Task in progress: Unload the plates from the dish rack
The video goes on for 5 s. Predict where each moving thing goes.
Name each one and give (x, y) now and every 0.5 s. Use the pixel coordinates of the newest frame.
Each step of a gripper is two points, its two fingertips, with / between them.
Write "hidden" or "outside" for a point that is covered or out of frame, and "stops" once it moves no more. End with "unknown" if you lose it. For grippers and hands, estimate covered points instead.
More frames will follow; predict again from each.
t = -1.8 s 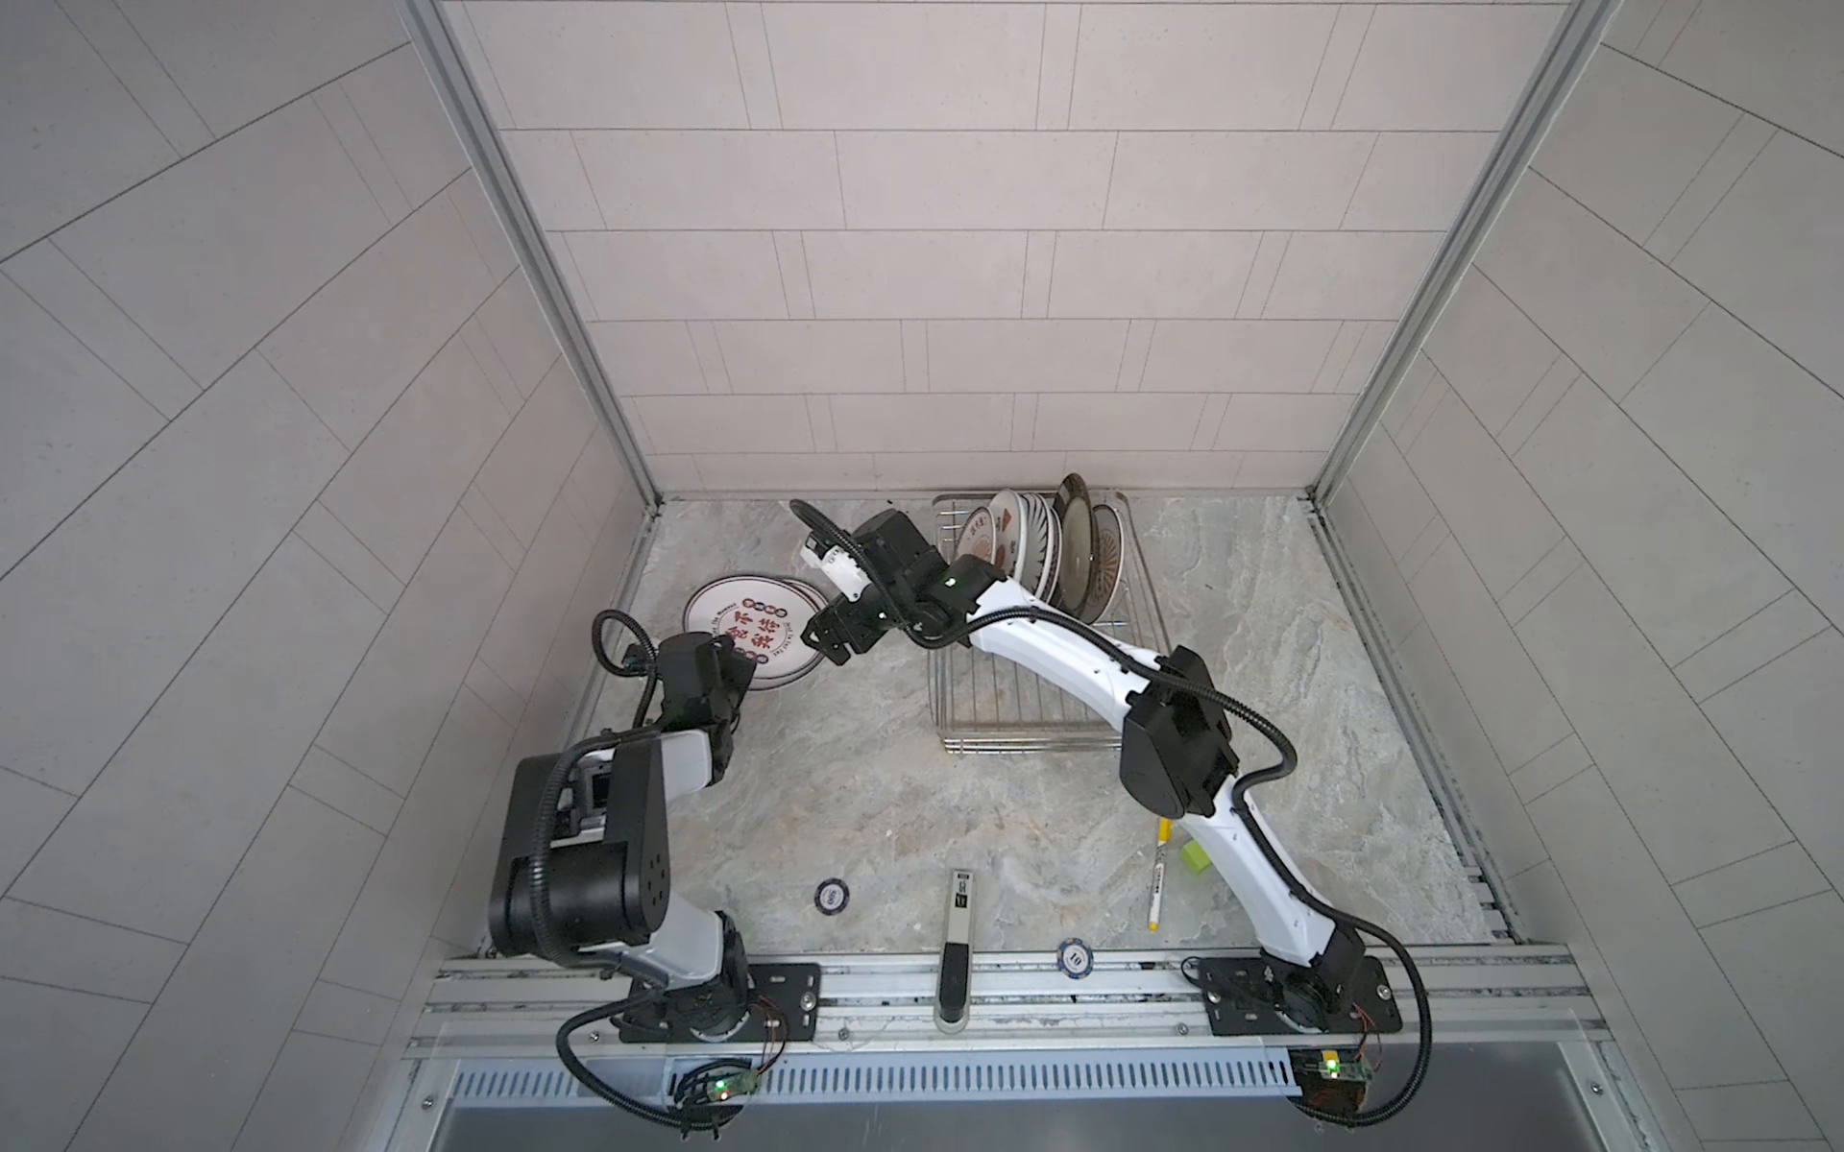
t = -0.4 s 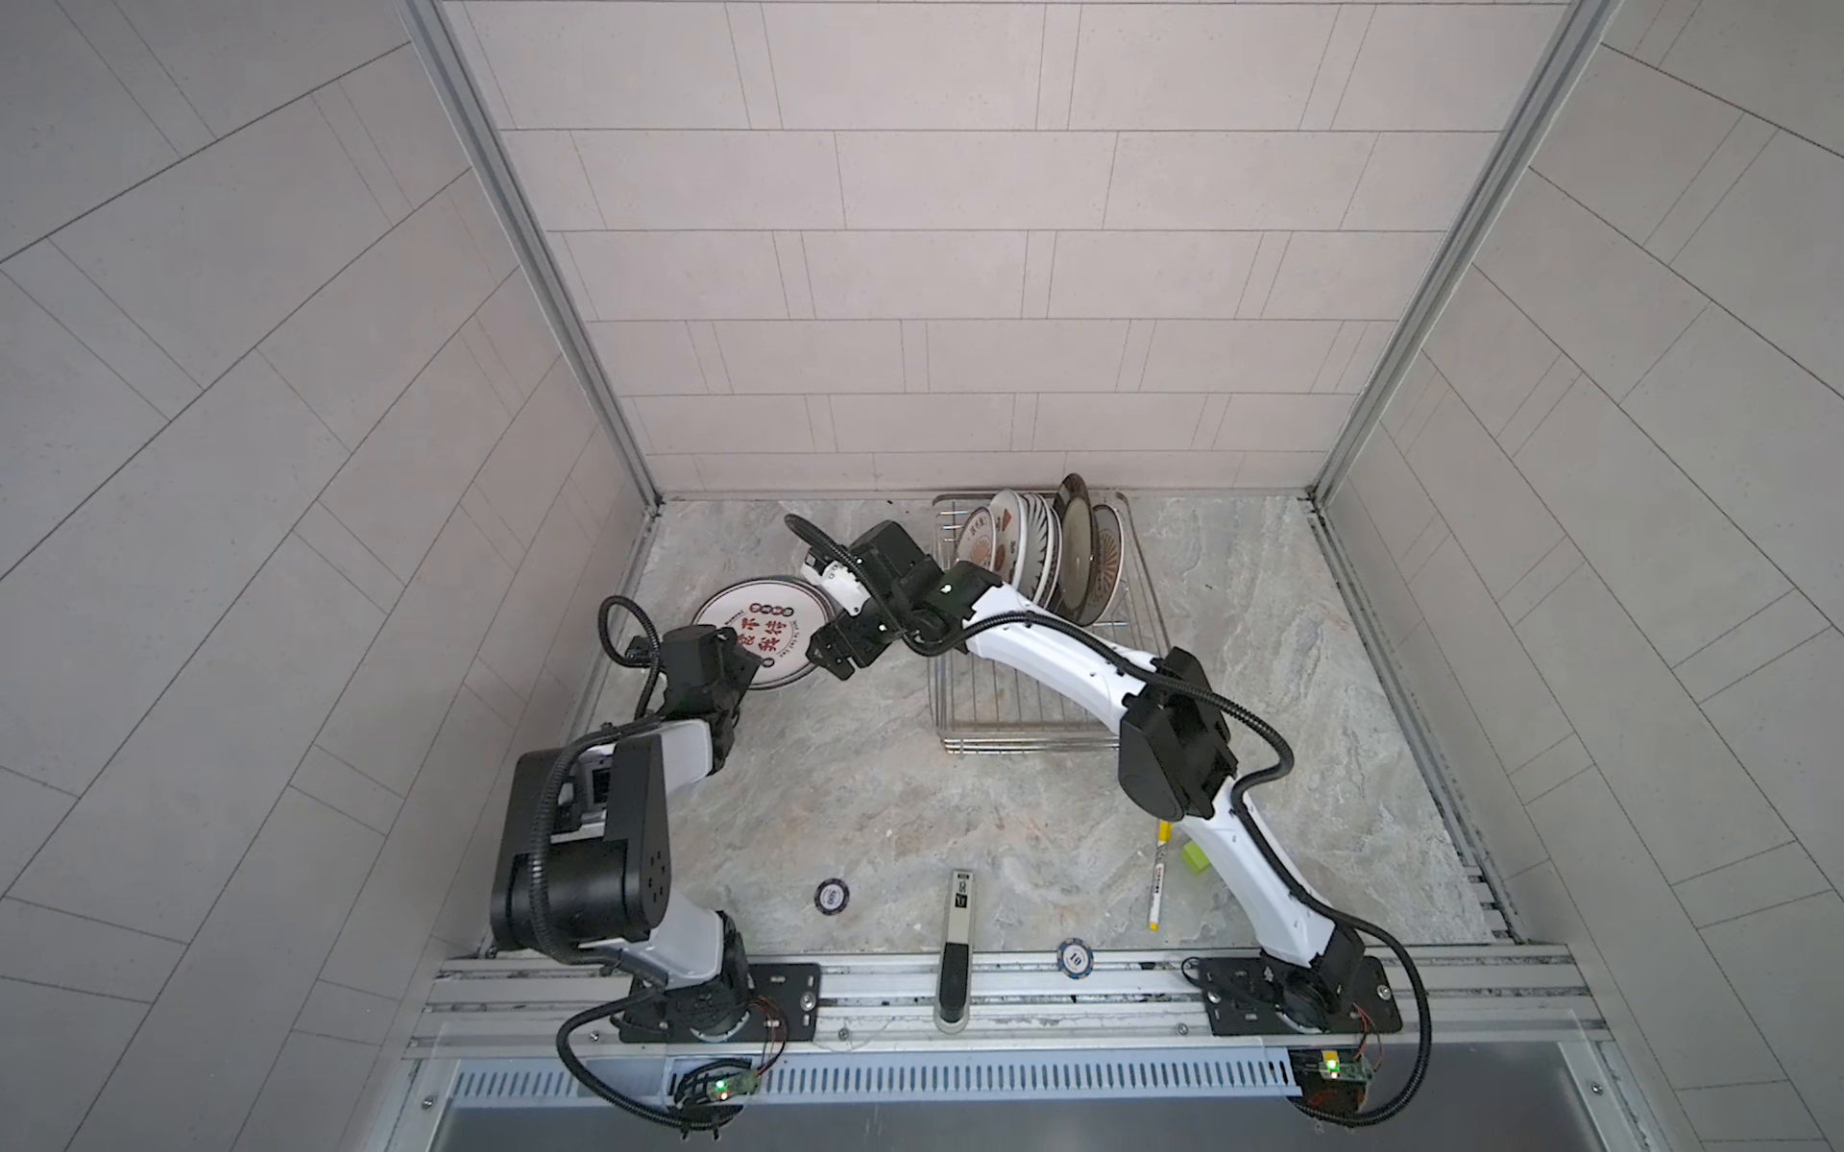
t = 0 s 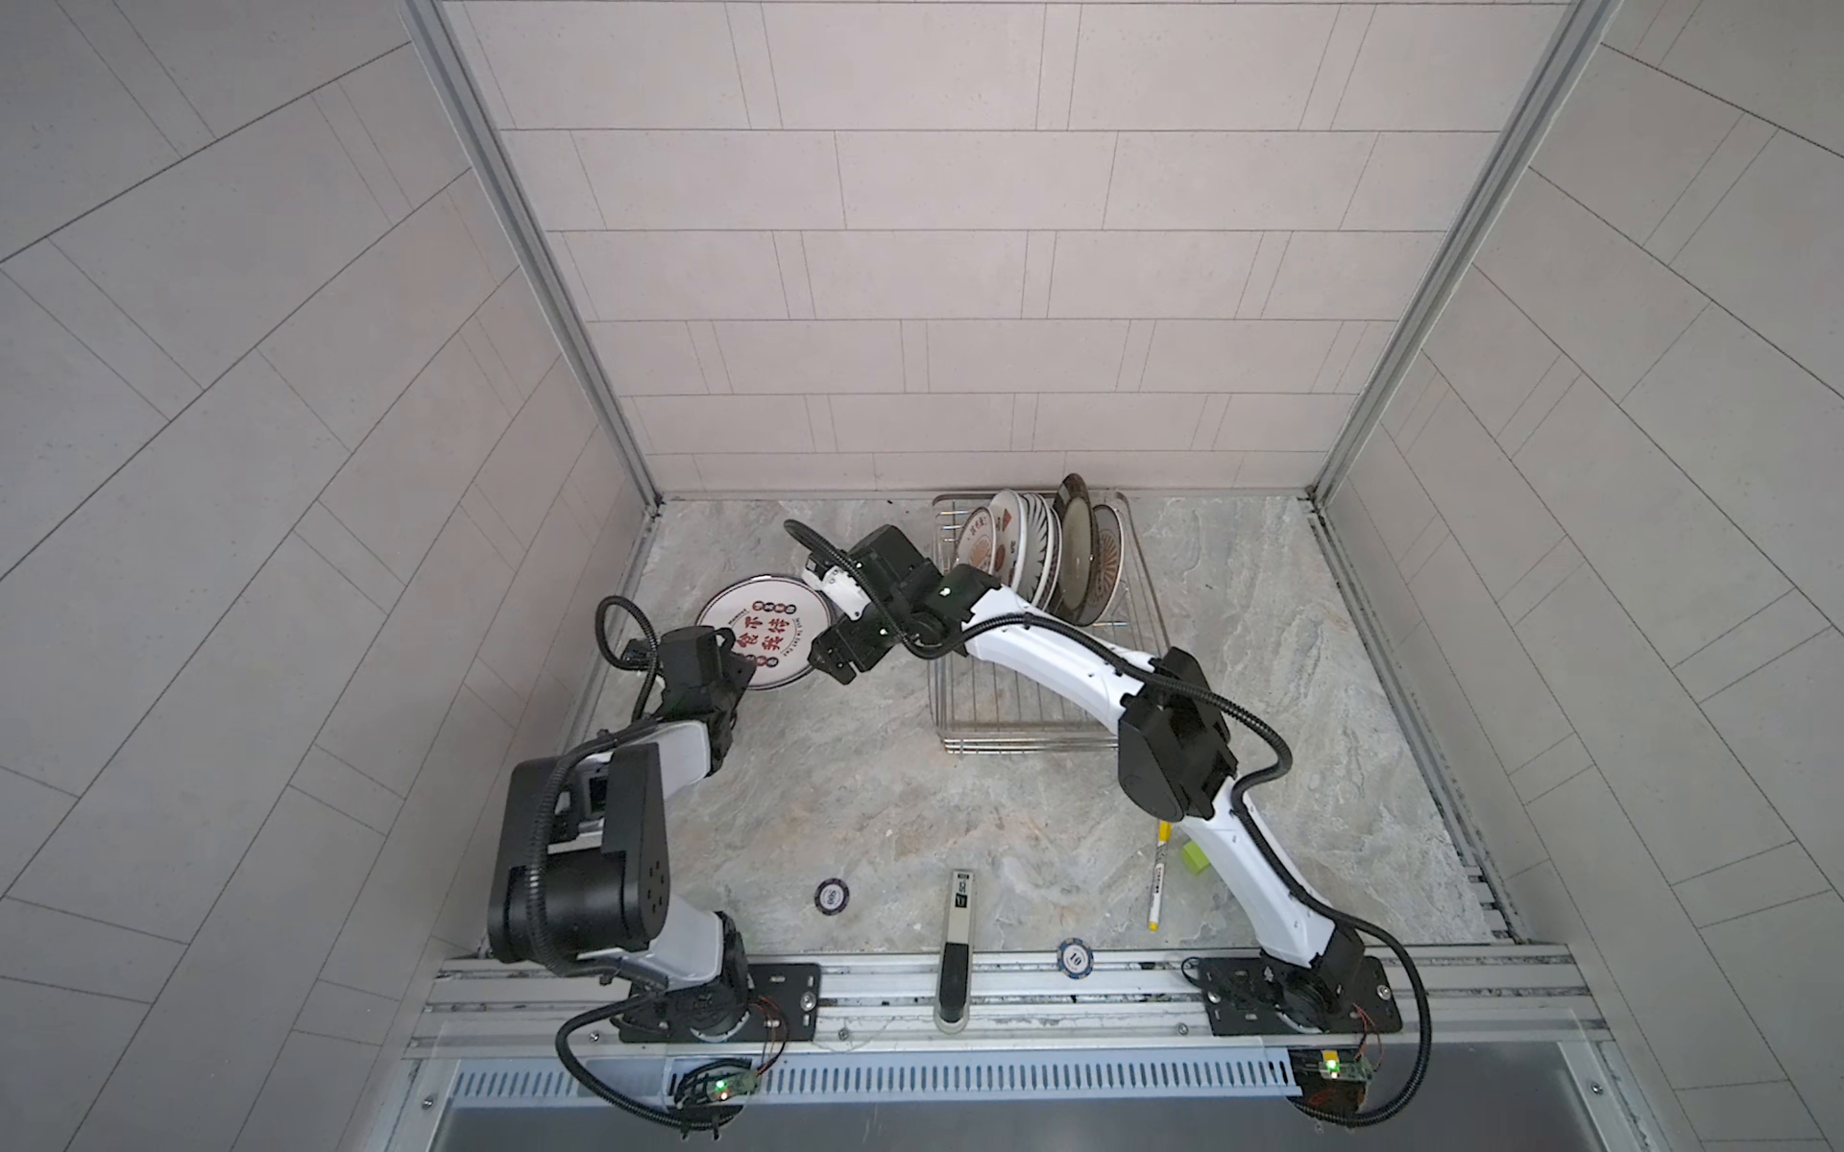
left gripper: (726, 634)/(758, 665) (720, 634)/(752, 659) (740, 621)/(780, 653) (840, 636)/(856, 692) (931, 619)/(933, 688) (945, 639)/(942, 706) stops
right gripper: (810, 657)/(844, 683) (812, 669)/(850, 697) (834, 676)/(879, 714) (927, 647)/(965, 714) (1029, 564)/(1040, 631) (985, 544)/(997, 602) (945, 560)/(966, 593) (947, 566)/(969, 590) stops

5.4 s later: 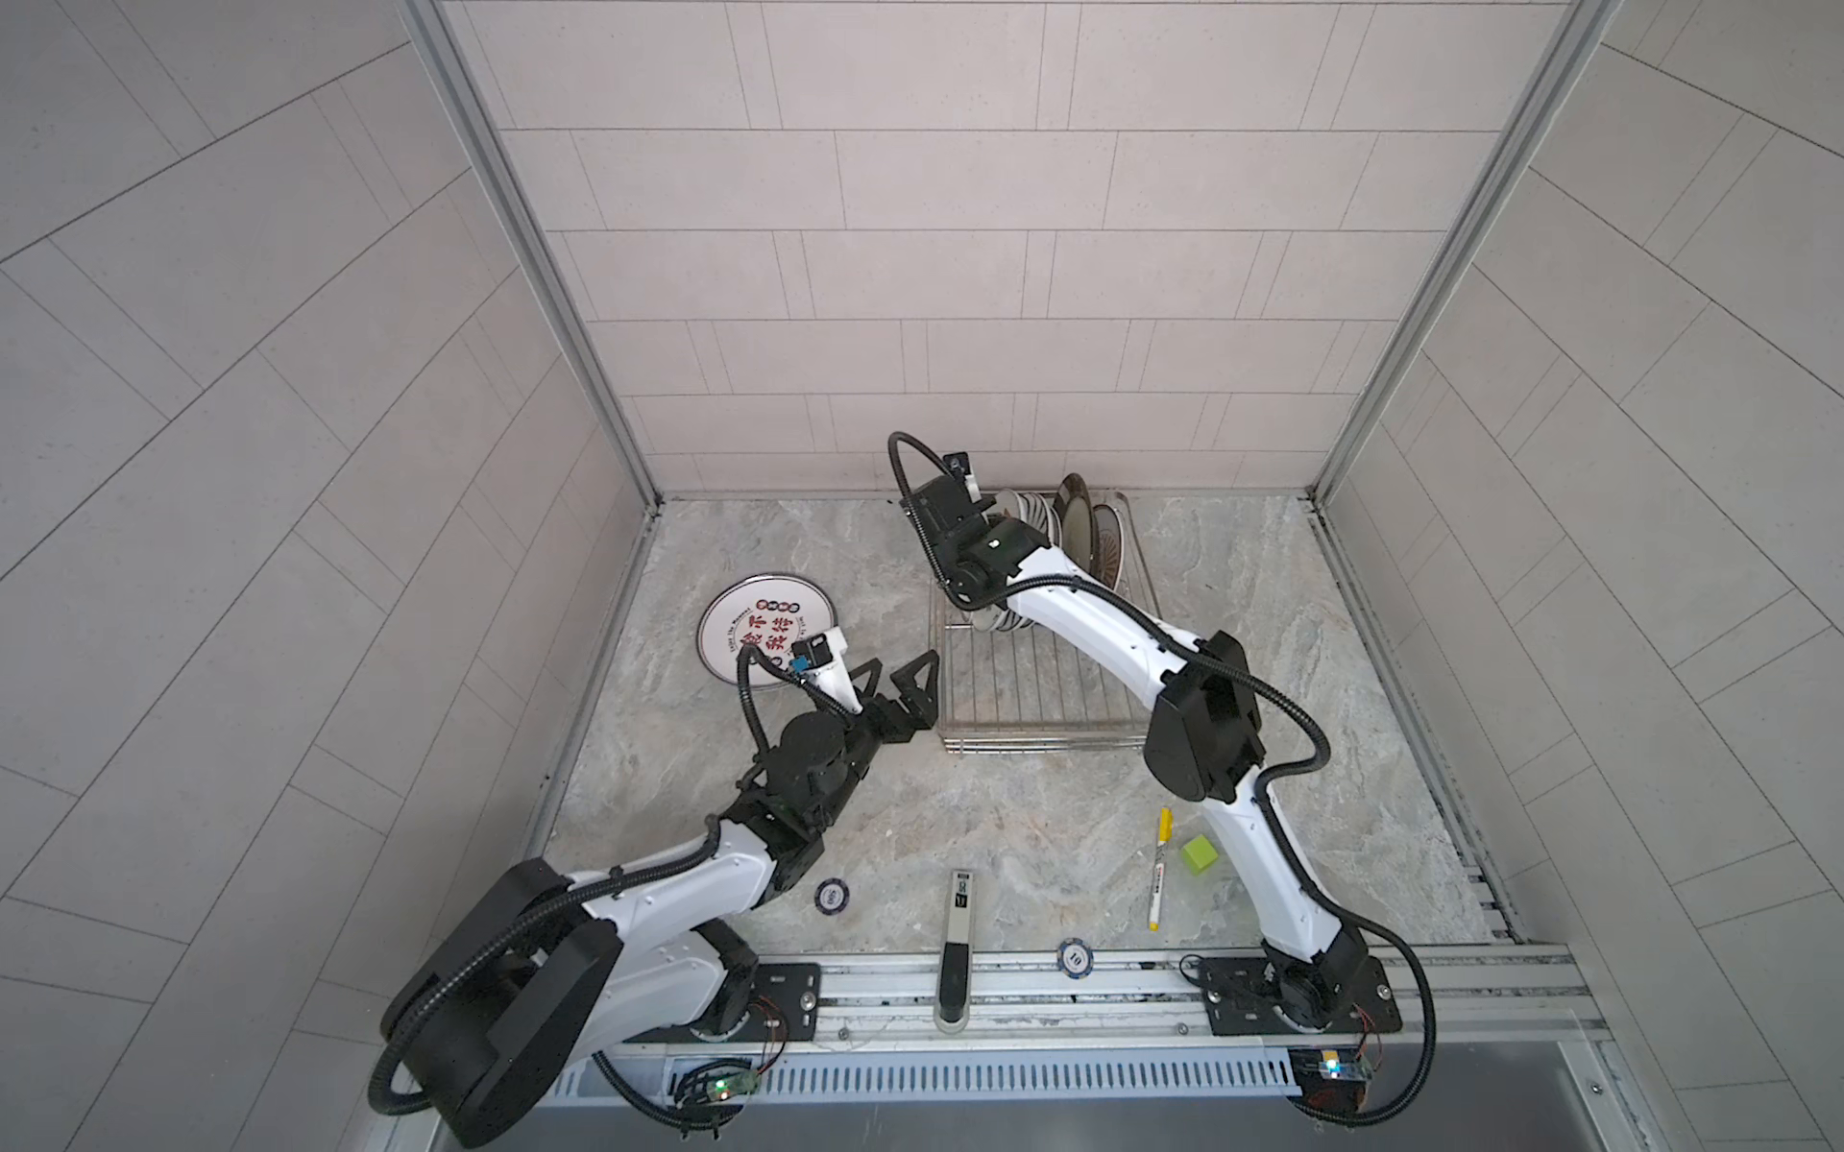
white plate with orange sunburst: (968, 567) (968, 556) (991, 562) (992, 605) (994, 648) (982, 660) (973, 656) (968, 657) (932, 645) (874, 630) (825, 627)
left gripper: (936, 651)/(933, 717) (936, 651)/(933, 717) (922, 654)/(922, 723) (935, 659)/(930, 718) (948, 664)/(938, 712) (946, 660)/(944, 674) (937, 661)/(938, 670) (931, 664)/(933, 672) (898, 655)/(900, 664) (845, 645)/(848, 654) (801, 645)/(805, 654)
right gripper: (951, 576)/(959, 582) (951, 559)/(959, 564) (988, 559)/(994, 570) (1008, 589)/(1012, 599) (1028, 619)/(1031, 628) (1014, 626)/(1017, 634) (1001, 620)/(1004, 629) (987, 622)/(1003, 648) (991, 631)/(1017, 687) (970, 639)/(998, 707) (898, 656)/(934, 718)

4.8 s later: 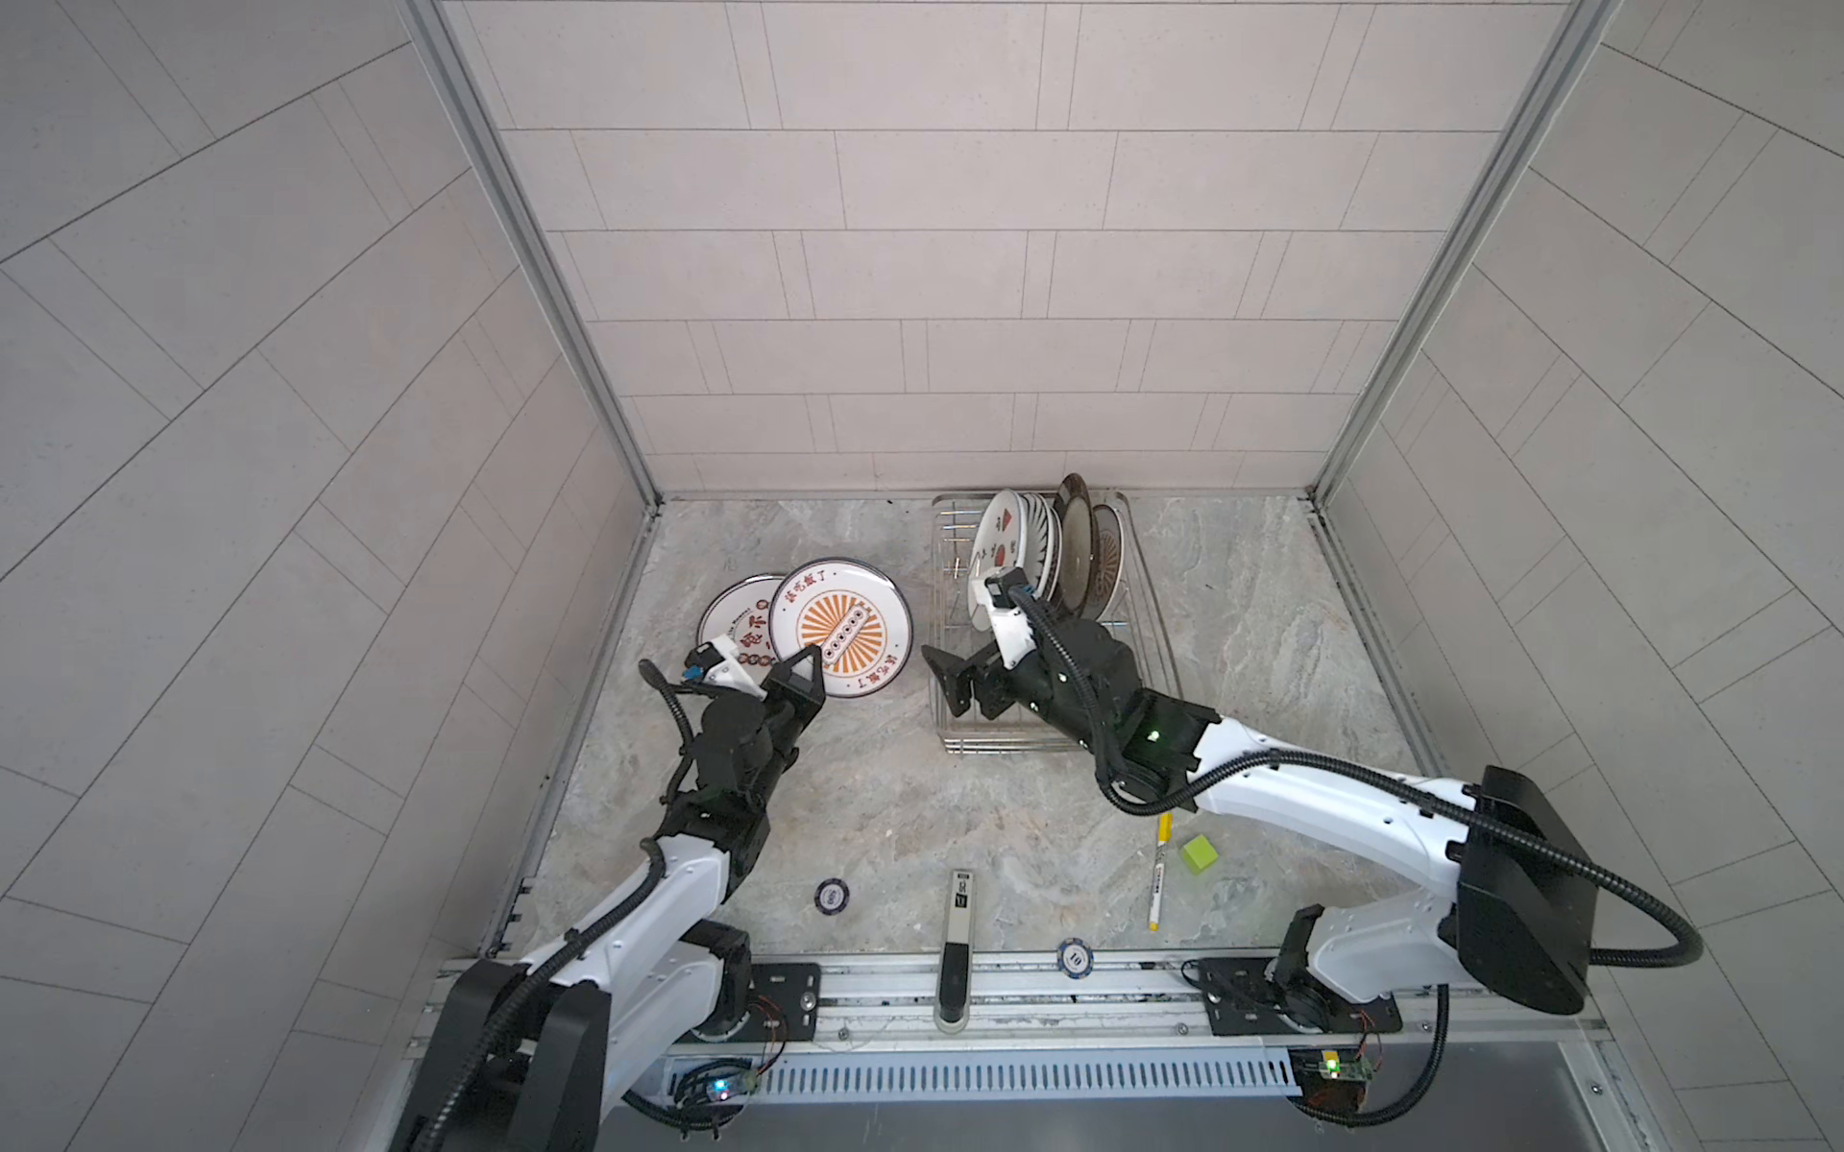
white plate with orange sunburst: (841, 628) (801, 625) (766, 631) stops
left gripper: (815, 645)/(818, 654) (779, 645)/(785, 654) (749, 651)/(755, 660) (745, 647)/(751, 656) (749, 636)/(755, 645) (755, 636)/(761, 645) (752, 630)/(764, 648) (750, 622)/(768, 652) (750, 621)/(767, 655) (743, 628)/(761, 658) (735, 636)/(756, 668)
right gripper: (922, 648)/(957, 714) (862, 667)/(899, 724) (836, 671)/(864, 717) (814, 667)/(838, 710) (810, 671)/(836, 714) (811, 676)/(839, 719) (814, 681)/(843, 724) (815, 683)/(844, 726) (815, 683)/(844, 726) (818, 684)/(847, 728) (839, 682)/(872, 732)

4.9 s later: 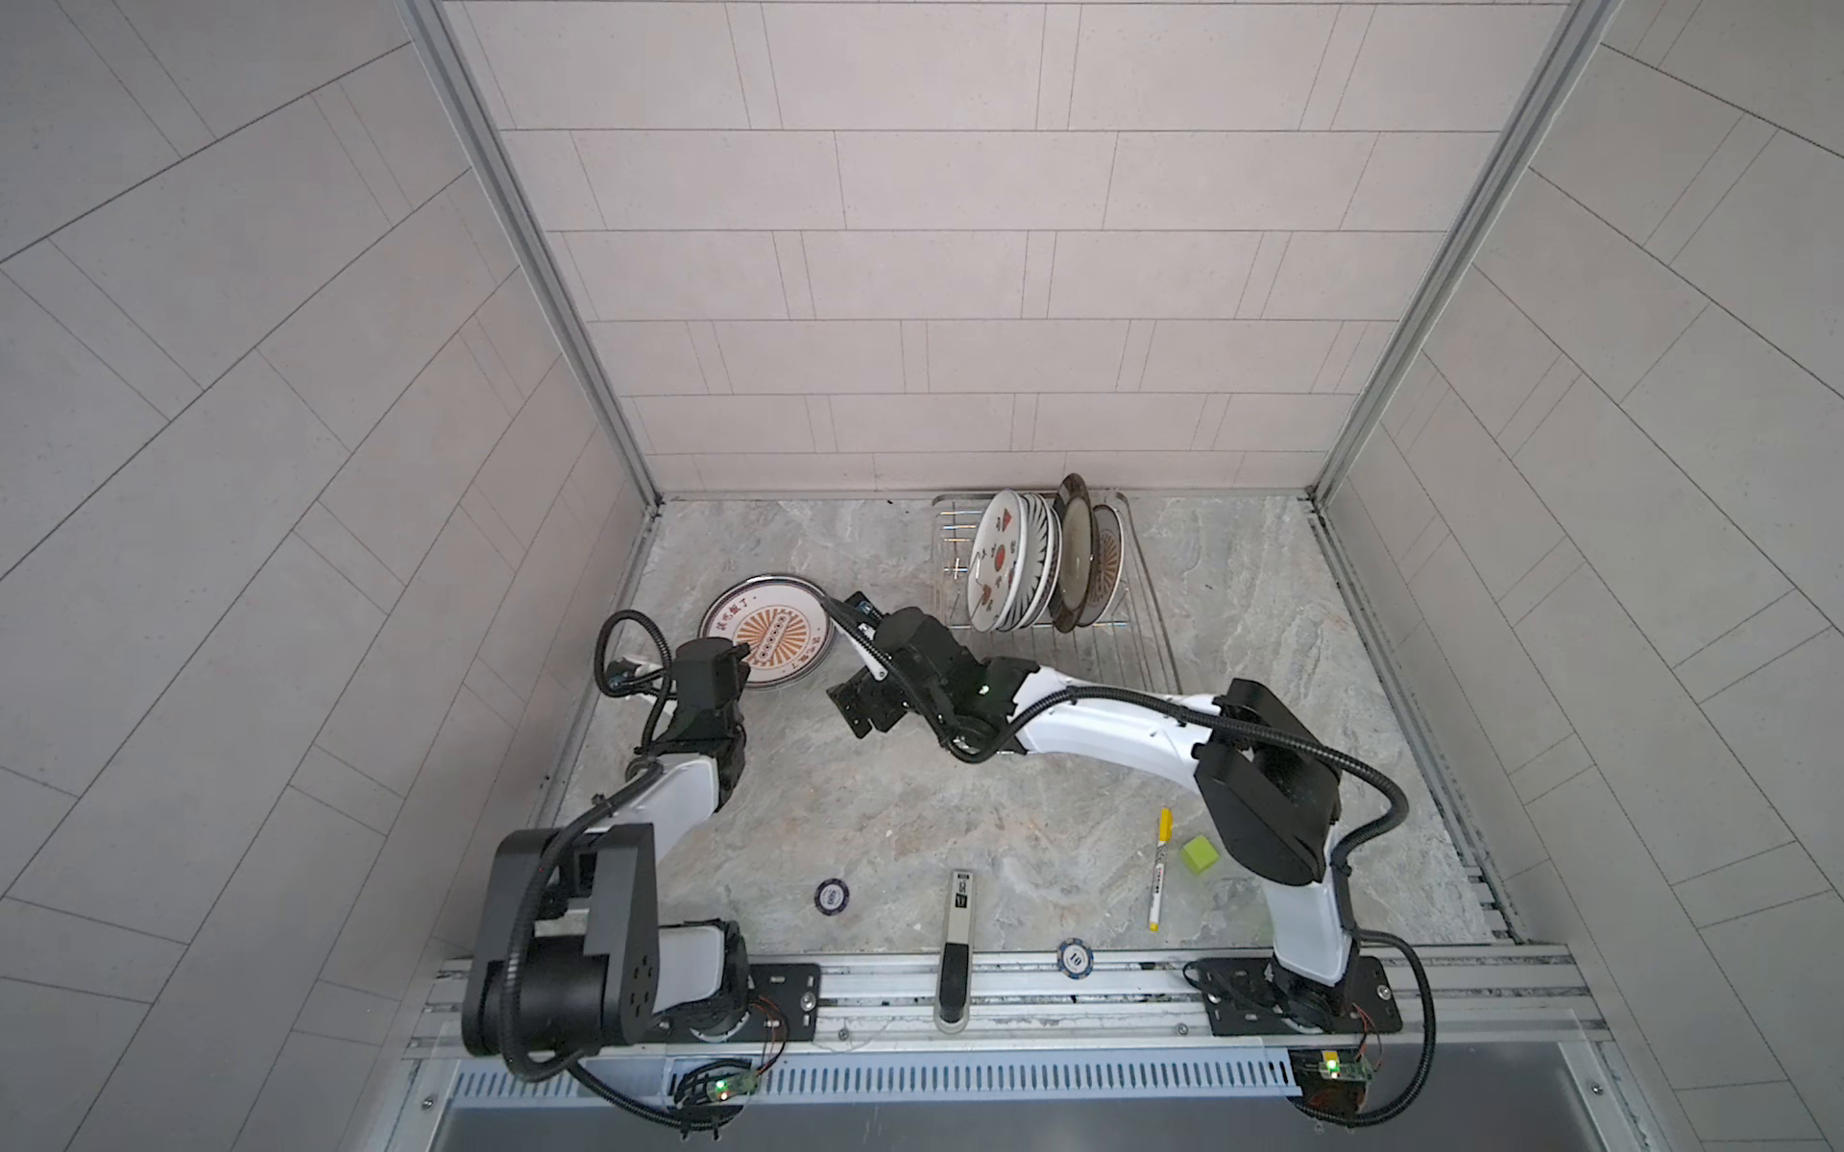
left gripper: (732, 639)/(752, 665) (746, 622)/(772, 677) (885, 625)/(879, 697) (974, 660)/(954, 729) (974, 642)/(962, 708) (974, 642)/(962, 708) (974, 642)/(962, 708) (968, 639)/(960, 706) stops
right gripper: (827, 691)/(859, 737) (888, 645)/(925, 711) (1023, 567)/(1037, 631) (1052, 567)/(1060, 625) (1040, 579)/(1060, 622) (1037, 585)/(1060, 619) (1040, 588)/(1060, 619) (1040, 588)/(1056, 611) (1040, 588)/(1052, 602) stops

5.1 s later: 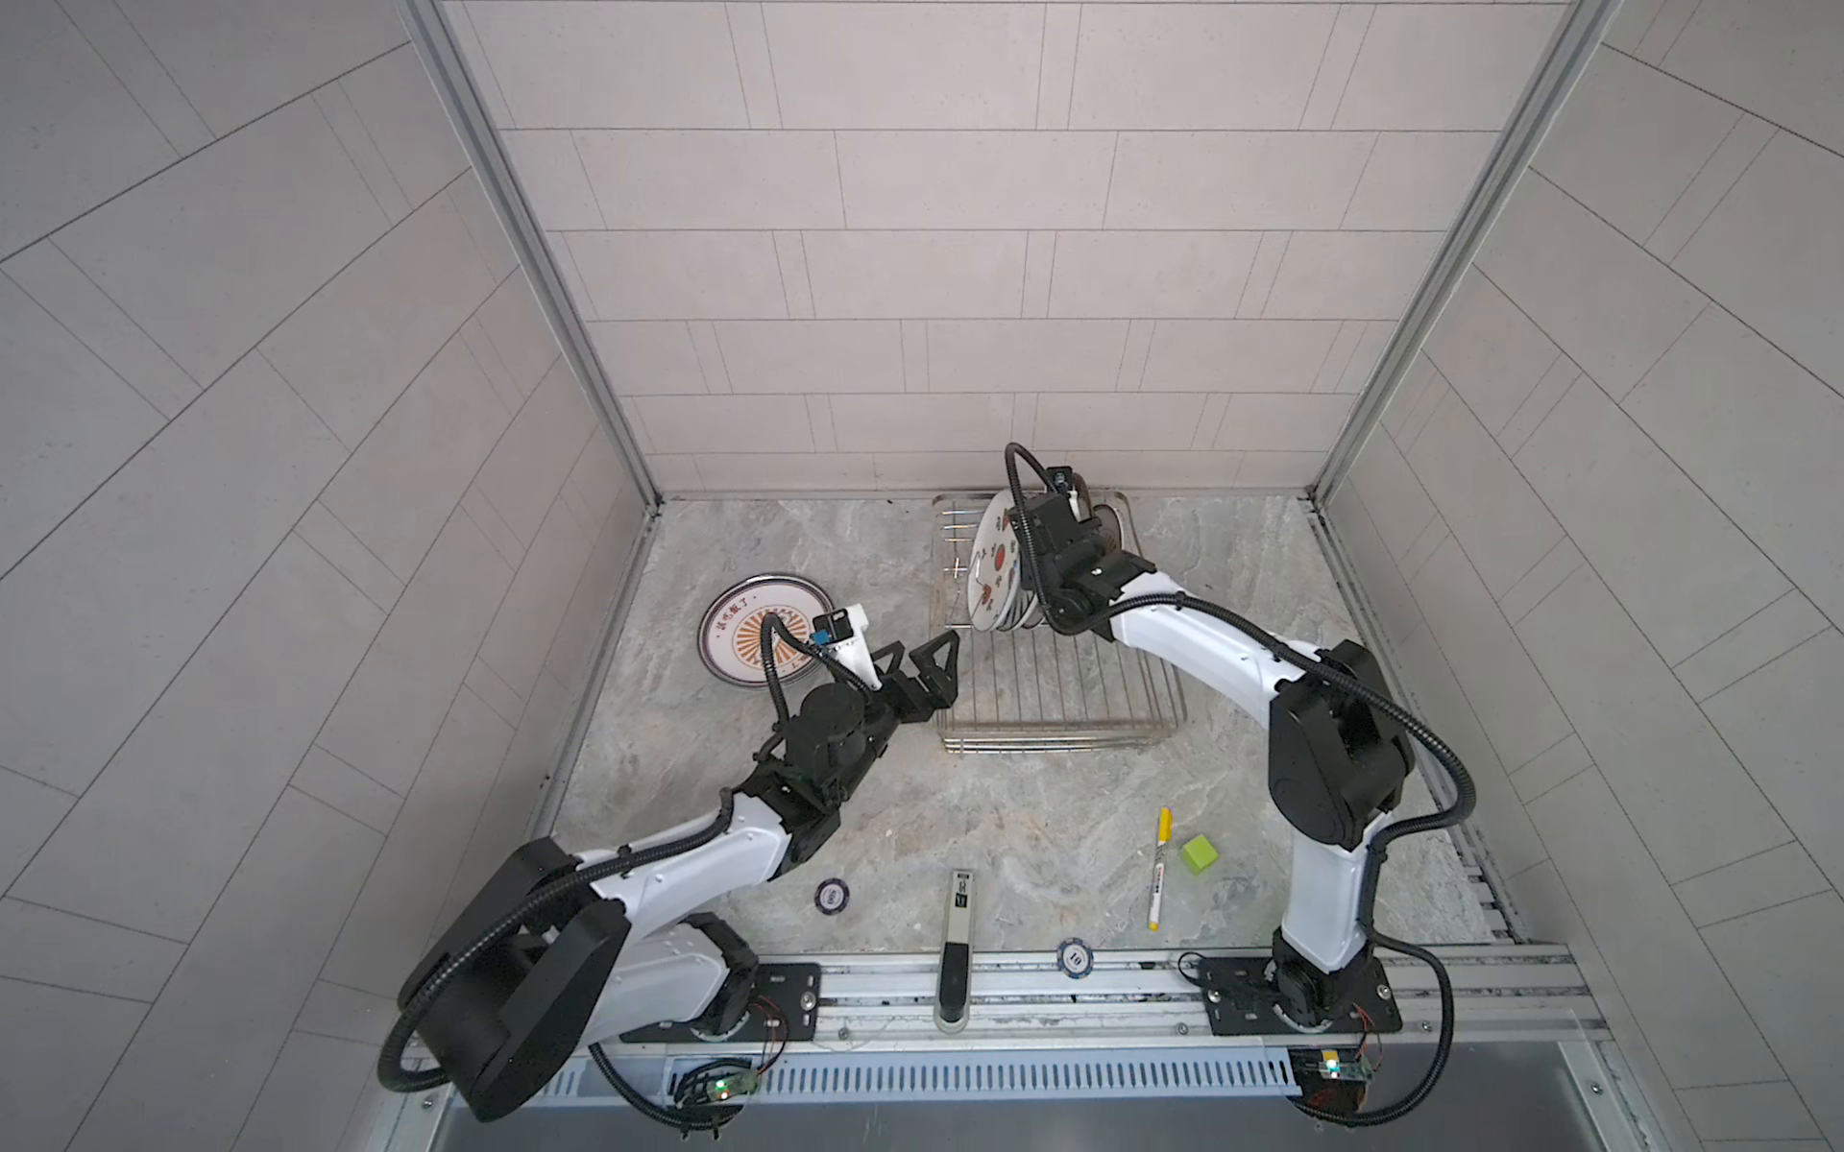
white plate with orange sunburst: (1040, 562) (1053, 556) (1068, 556) (1086, 565) (1096, 591) (1065, 612) (1012, 627) (989, 624) stops
left gripper: (954, 631)/(951, 700) (956, 634)/(953, 702) (964, 641)/(960, 708) (978, 645)/(968, 711) (991, 645)/(978, 711) (987, 645)/(971, 706) (973, 639)/(958, 687) (955, 641)/(951, 656) stops
right gripper: (1034, 585)/(1043, 590) (1050, 570)/(1058, 577) (1067, 564)/(1075, 573) (1095, 573)/(1100, 583) (1121, 600)/(1125, 611) (1111, 610)/(1114, 620) (1070, 604)/(1073, 612) (1049, 600)/(1052, 608) (1039, 603)/(1044, 616) (1035, 611)/(1050, 642) (1028, 618)/(1052, 667)

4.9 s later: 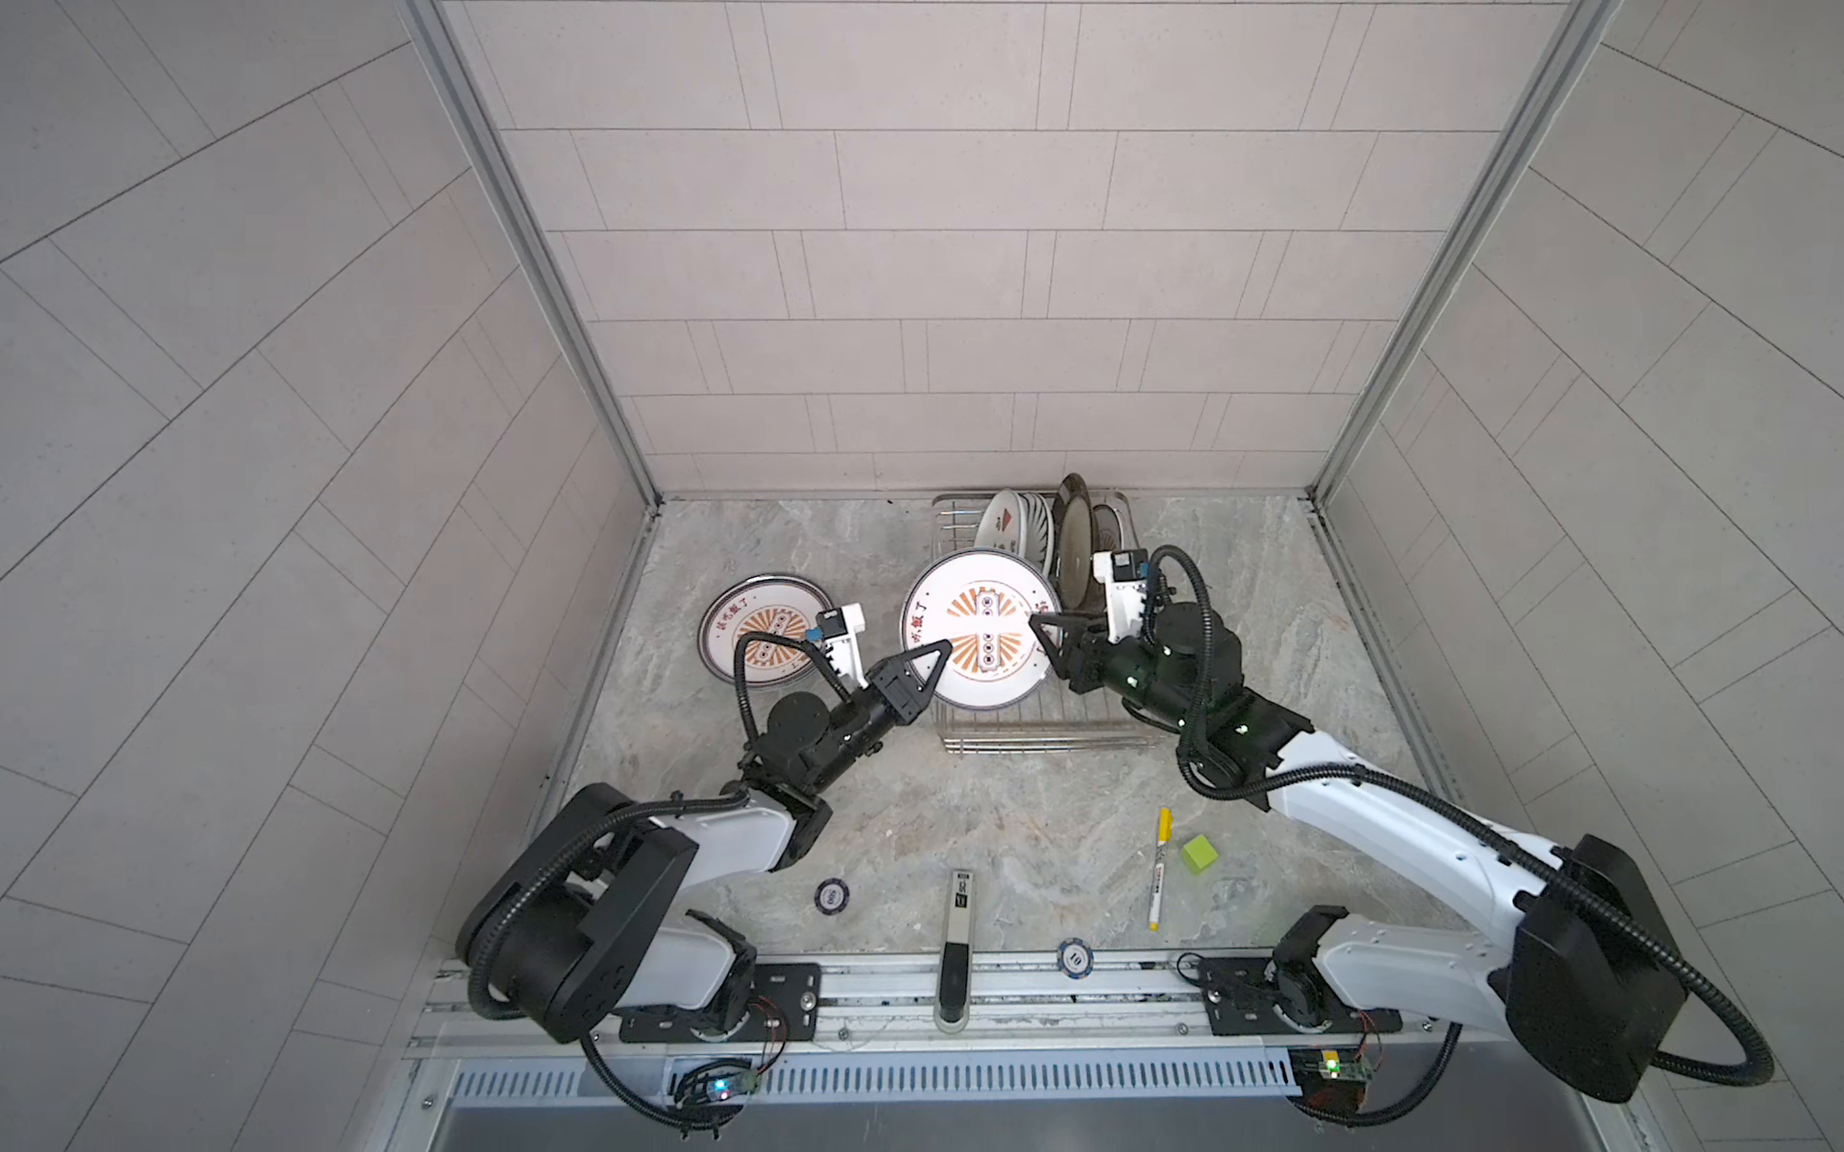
white plate with orange sunburst: (982, 628) (956, 622) (894, 601) (847, 599) (787, 608) (755, 634) stops
left gripper: (948, 642)/(951, 651) (921, 637)/(924, 645) (868, 620)/(871, 629) (821, 622)/(827, 631) (765, 631)/(771, 640) (738, 657)/(744, 665) (739, 657)/(745, 665) (740, 657)/(746, 665) (741, 651)/(749, 660) (738, 651)/(756, 668) (736, 651)/(761, 675)
right gripper: (1032, 616)/(1055, 662) (1015, 624)/(1041, 684) (993, 646)/(1024, 718) (948, 645)/(980, 712) (886, 661)/(920, 718) (834, 677)/(866, 720) stops

